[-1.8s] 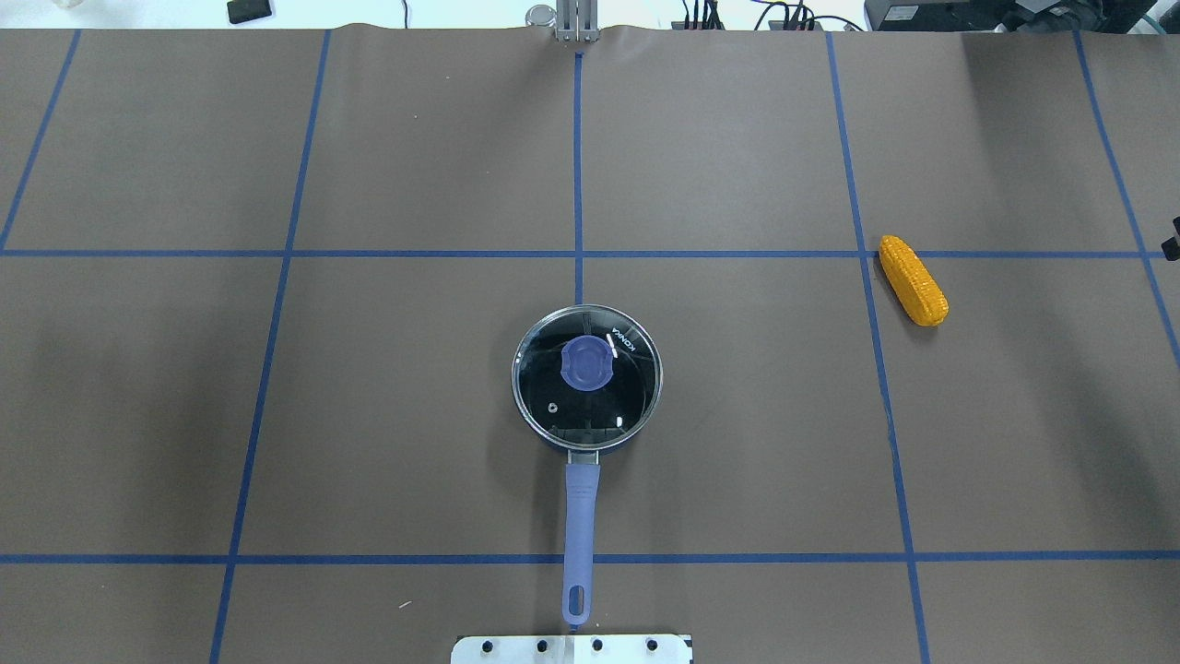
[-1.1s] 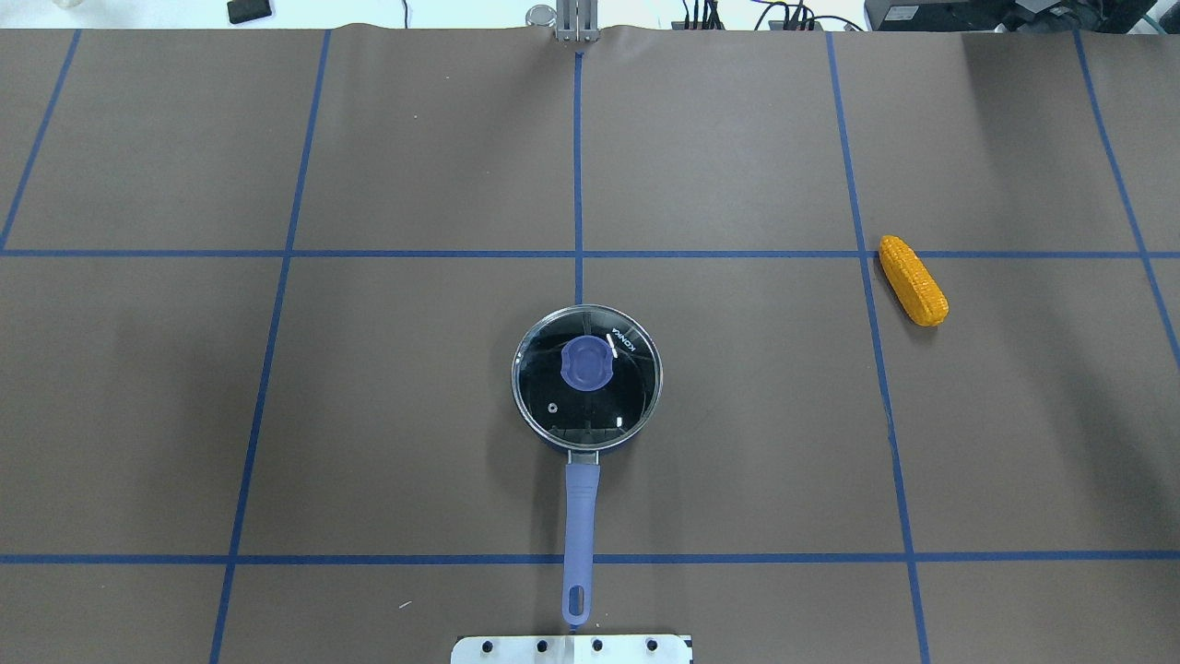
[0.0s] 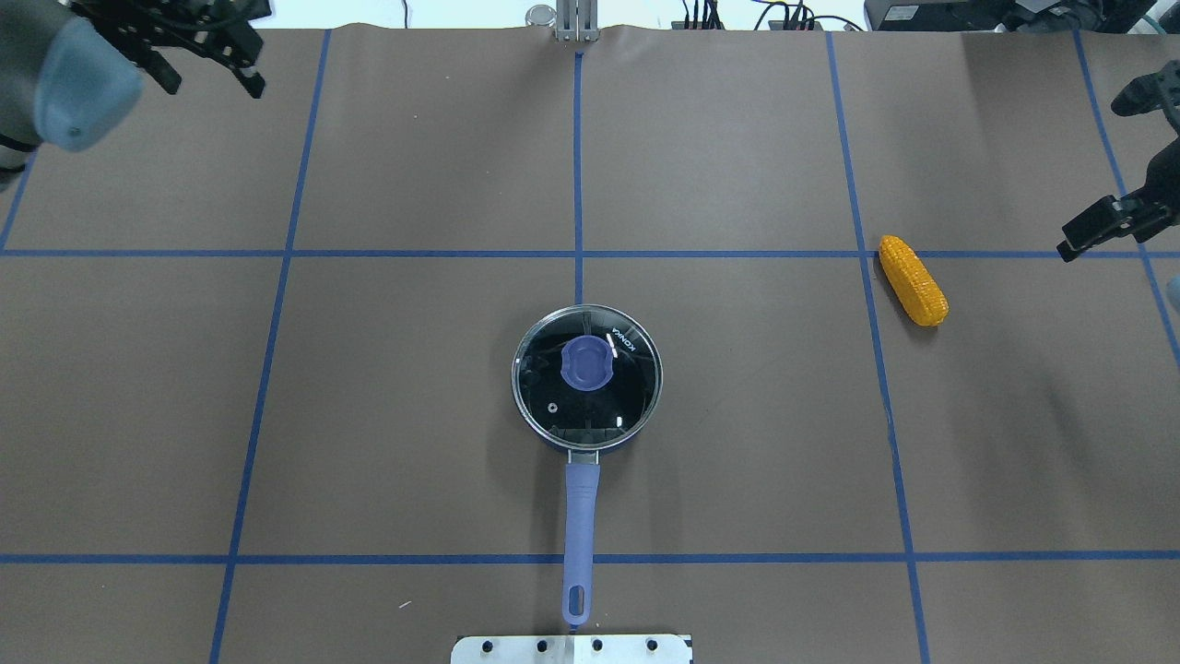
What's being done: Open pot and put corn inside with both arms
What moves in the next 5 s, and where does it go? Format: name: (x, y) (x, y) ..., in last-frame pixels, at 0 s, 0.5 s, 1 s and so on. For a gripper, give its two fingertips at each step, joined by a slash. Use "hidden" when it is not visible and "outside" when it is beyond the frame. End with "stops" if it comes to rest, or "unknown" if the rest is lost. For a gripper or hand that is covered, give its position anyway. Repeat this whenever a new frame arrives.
robot's left gripper: (185, 92)/(262, 96) (359, 161)/(441, 166) (463, 225)/(545, 230) (500, 257)/(579, 265) (514, 283)/(592, 292) (531, 311)/(610, 320) (535, 334)/(615, 343) (535, 350)/(613, 360) stops
robot's right gripper: (1063, 256)/(1130, 238) (1008, 287)/(1072, 268) (947, 294)/(1010, 277) (924, 296)/(985, 280) (915, 311)/(975, 292) (908, 311)/(964, 291) (899, 307)/(952, 288) (896, 313)/(946, 294) (893, 323)/(939, 304) (895, 314)/(933, 299) (904, 310)/(927, 301)

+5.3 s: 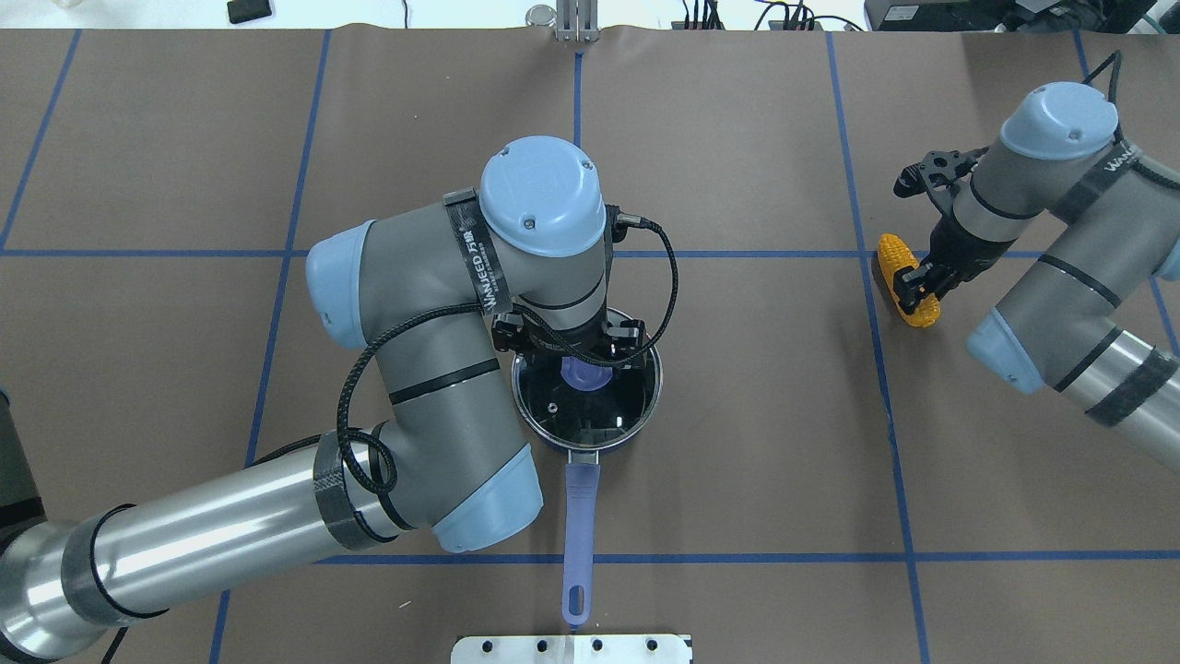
glass lid with blue knob: (586, 376) (586, 376) (587, 377) (578, 368) (541, 332) (484, 296) (393, 260) (310, 242) (241, 249) (204, 281) (211, 283)
yellow corn cob: (907, 278) (908, 256) (888, 232) (844, 221) (766, 240) (692, 265) (626, 300) (589, 344) (590, 396) (586, 388) (584, 386)
robot's left gripper: (542, 365)/(619, 376) (550, 368)/(626, 380) (563, 373)/(616, 381) (568, 371)/(617, 378) (548, 337)/(599, 343) (458, 285)/(507, 293) (362, 245)/(408, 256) (287, 226)/(331, 240) (213, 239)/(253, 256) (174, 270)/(212, 287) (184, 270)/(219, 287)
robot's right gripper: (905, 305)/(927, 296) (905, 287)/(928, 278) (877, 258)/(902, 249) (849, 249)/(875, 240) (764, 271)/(791, 262) (677, 296)/(704, 287) (601, 335)/(629, 324) (578, 368)/(606, 355) (559, 379)/(619, 350) (555, 361)/(623, 329) (564, 335)/(633, 305)

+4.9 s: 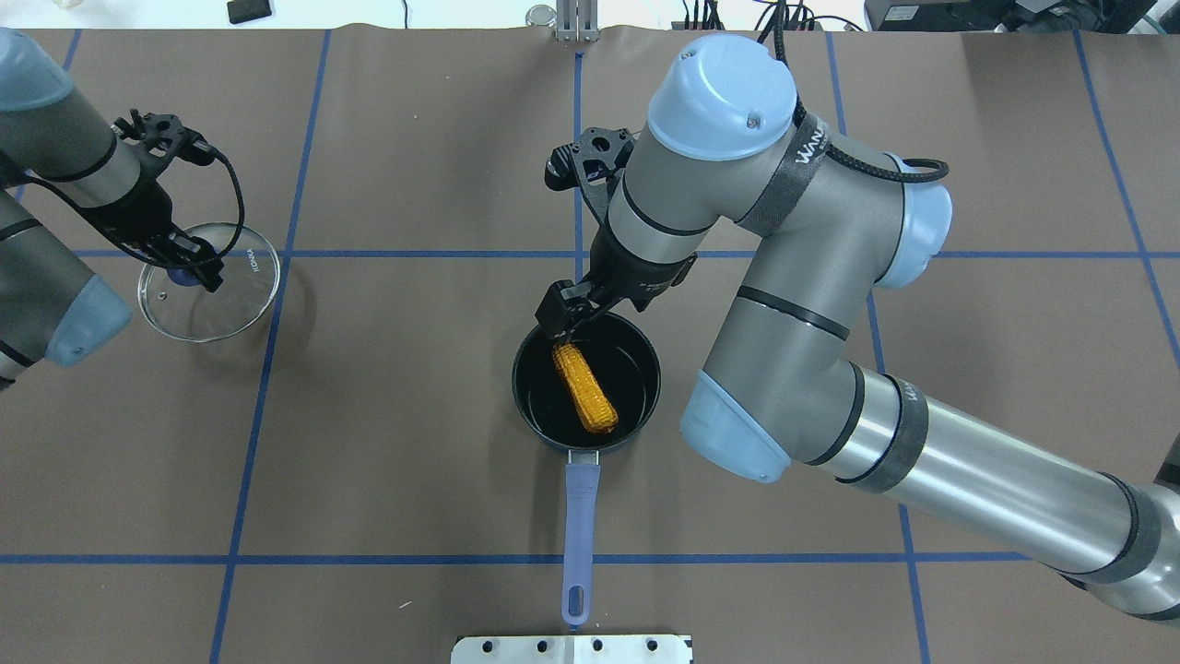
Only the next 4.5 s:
robot's left gripper: (181, 271)/(217, 288) (188, 275)/(222, 291) (182, 279)/(215, 296) (175, 280)/(210, 297) (159, 268)/(210, 292) (90, 205)/(147, 227) outside outside outside outside
robot's right gripper: (563, 338)/(632, 307) (566, 332)/(636, 302) (569, 333)/(639, 303) (572, 334)/(641, 304) (575, 330)/(645, 301) (618, 293)/(688, 267) (739, 214)/(812, 198) (936, 163)/(1013, 154) (1099, 195)/(1178, 183) outside

